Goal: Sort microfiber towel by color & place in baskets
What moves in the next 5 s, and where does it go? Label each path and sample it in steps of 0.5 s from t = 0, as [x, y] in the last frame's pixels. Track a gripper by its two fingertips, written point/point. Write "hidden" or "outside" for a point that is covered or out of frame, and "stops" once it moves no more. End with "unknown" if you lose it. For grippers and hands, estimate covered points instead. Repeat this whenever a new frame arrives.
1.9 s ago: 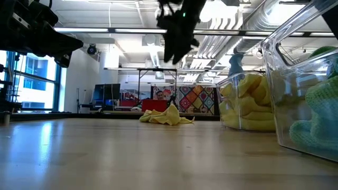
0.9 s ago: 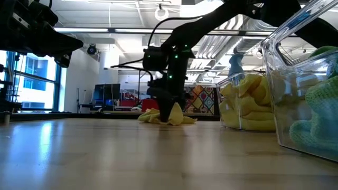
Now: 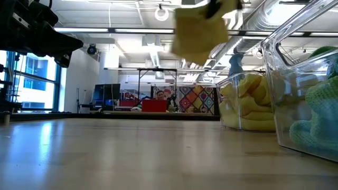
yellow microfiber towel: [202, 29] [246, 13] [312, 38] [296, 55] [280, 71] [266, 85] [264, 91] [261, 96] [260, 98] [260, 88] [260, 88]
robot's right gripper: [208, 22]/[208, 23] outside outside [303, 72]/[303, 73] [304, 107]/[306, 107] [291, 79]/[300, 81] [265, 46]/[276, 54] [259, 103]/[268, 103] [259, 116]/[268, 114] [256, 71]/[266, 74] [260, 51]/[266, 56]

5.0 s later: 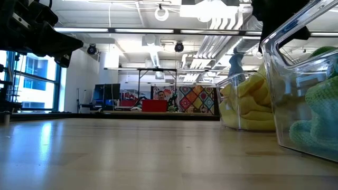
robot's right gripper: [260, 51]/[266, 56] [247, 28]/[247, 29] [257, 42]/[257, 42] [268, 41]/[268, 41] [274, 40]/[274, 40] [279, 40]/[279, 40] [279, 41]/[279, 41] [287, 44]/[287, 44] [286, 45]/[286, 45] [289, 57]/[289, 57] [287, 60]/[287, 60]

